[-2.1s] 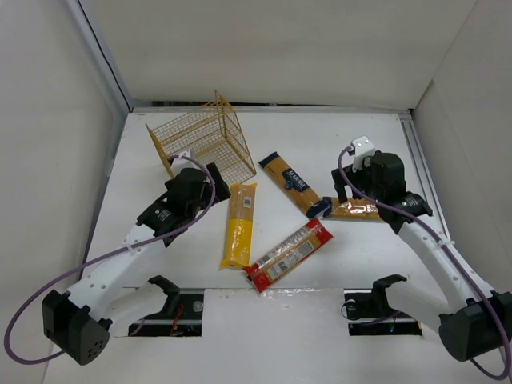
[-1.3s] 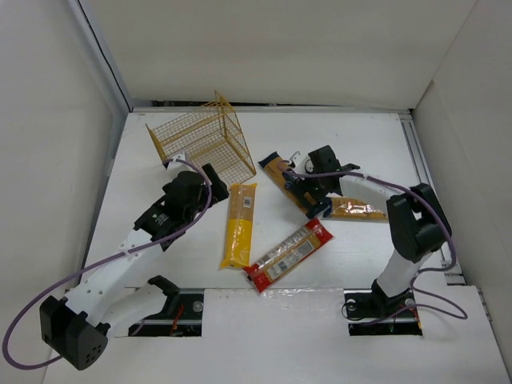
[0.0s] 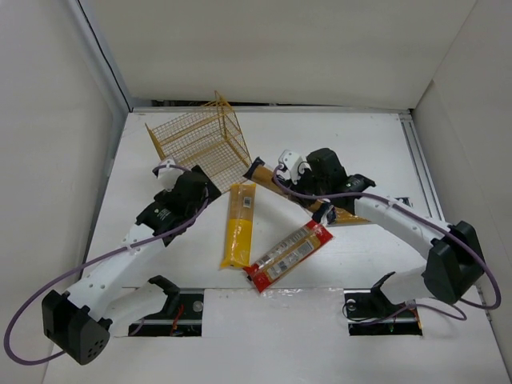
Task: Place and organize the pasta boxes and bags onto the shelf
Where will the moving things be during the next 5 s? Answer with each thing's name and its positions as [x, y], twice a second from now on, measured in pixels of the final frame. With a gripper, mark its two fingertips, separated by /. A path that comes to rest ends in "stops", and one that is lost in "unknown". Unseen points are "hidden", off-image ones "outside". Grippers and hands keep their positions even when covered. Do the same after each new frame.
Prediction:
spaghetti bag with navy label: [288, 190] [276, 198] [260, 187] [246, 176] [240, 173] stops
yellow spaghetti bag: [239, 226] [239, 226] [239, 226] [239, 226] [239, 226] [239, 226] [239, 226] [234, 234] [225, 245] [230, 233] [237, 220]
robot's left gripper: [187, 204]/[212, 187] [184, 207]/[208, 188] [184, 207]/[208, 188] [187, 209]/[211, 192] [190, 215]/[216, 199] [213, 222]/[240, 214] [225, 230]/[253, 229] [240, 223]/[247, 222] [224, 251]/[231, 249] [232, 222]/[238, 219] [233, 213]/[239, 210]
robot's right gripper: [292, 196]/[296, 189] [279, 205]/[283, 199] [261, 193]/[265, 187] [248, 182]/[253, 177] [239, 177]/[245, 172] [238, 176]/[254, 161] [284, 174]/[304, 160] [289, 171]/[309, 156] [290, 171]/[311, 157] [292, 171]/[312, 156] [296, 172]/[317, 157]

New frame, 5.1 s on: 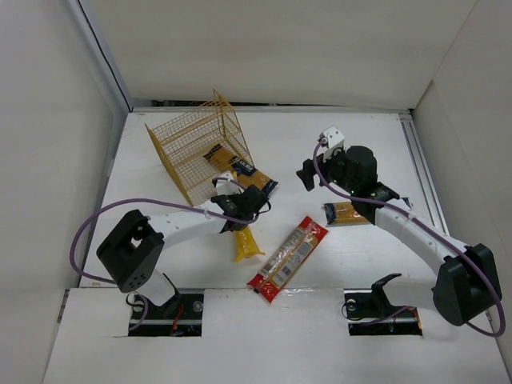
yellow spaghetti bag: [238, 217] [226, 212] [213, 202] [206, 197] stops
red spaghetti bag: [288, 259] [288, 259] [288, 259] [288, 259] [288, 259] [289, 259] [286, 251] [274, 228] [244, 198] [228, 191] [212, 182]
robot's left gripper: [234, 216]/[241, 213] [222, 215]/[228, 211] [209, 199]/[214, 195] [199, 197]/[222, 183] [260, 226]/[287, 237] [273, 254]/[294, 274] [290, 261]/[293, 263] [270, 234]/[276, 235] [239, 197]/[245, 196] [228, 198]/[233, 196] [206, 191]/[211, 188]
robot's right gripper: [297, 171]/[318, 157] [296, 172]/[317, 158] [299, 175]/[320, 160] [302, 176]/[323, 161] [325, 196]/[349, 186] [351, 197]/[379, 190] [350, 199]/[378, 192] [355, 195]/[384, 189] [360, 192]/[390, 188] [353, 193]/[381, 187] [352, 193]/[380, 187]

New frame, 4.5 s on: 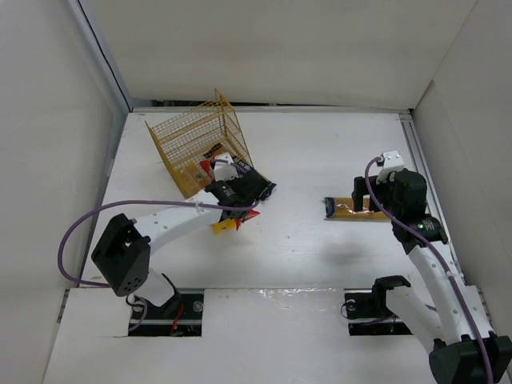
red spaghetti bag: [229, 191] [213, 183] [197, 174] stops
clear spaghetti bag with blue ends: [370, 209] [370, 209] [370, 209] [370, 209] [370, 204] [370, 194] [370, 194] [370, 194] [367, 186] [353, 175] [330, 180]
robot's left gripper: [228, 198]/[233, 196] [206, 191]/[211, 188] [193, 181]/[201, 176] [193, 179]/[217, 169] [211, 166]/[241, 159] [213, 164]/[244, 160] [223, 162]/[252, 162] [224, 160]/[253, 161] [219, 159]/[249, 158] [201, 168]/[231, 161] [193, 179]/[221, 168]
robot's right gripper: [353, 193]/[381, 187] [352, 193]/[380, 187] [349, 199]/[377, 193] [335, 225]/[358, 219] [315, 204]/[335, 197] [313, 169]/[331, 157] [368, 192]/[390, 178] [372, 212]/[389, 196] [385, 207]/[390, 202] [363, 174]/[369, 170] [332, 185]/[336, 182]

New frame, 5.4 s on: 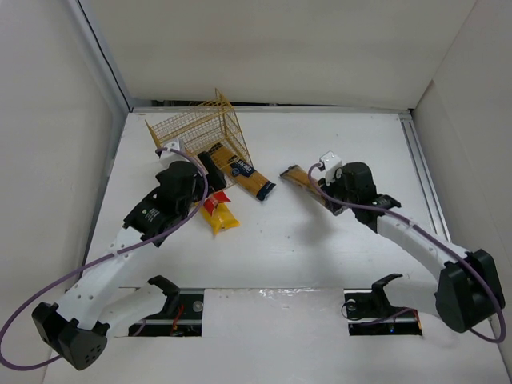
clear spaghetti bag with blue ends: [314, 190] [306, 202] [305, 204] [318, 203] [275, 188] [252, 173] [240, 165] [231, 160] [227, 160] stops
robot's left gripper: [194, 184]/[222, 172] [195, 189]/[222, 177] [194, 190]/[221, 179] [192, 190]/[219, 178] [187, 193]/[214, 179] [187, 195]/[213, 179] [181, 194]/[205, 175] [175, 199]/[197, 179] [173, 200]/[195, 180] [173, 202]/[195, 181] [189, 200]/[214, 184]
robot's right gripper: [322, 195]/[326, 192] [311, 211]/[318, 206] [294, 214]/[313, 198] [320, 212]/[325, 208] [279, 190]/[283, 185] [253, 175]/[257, 170] [242, 165]/[246, 160] [230, 159]/[235, 155] [219, 158]/[234, 146] [227, 167]/[246, 149] [325, 169]/[353, 159]

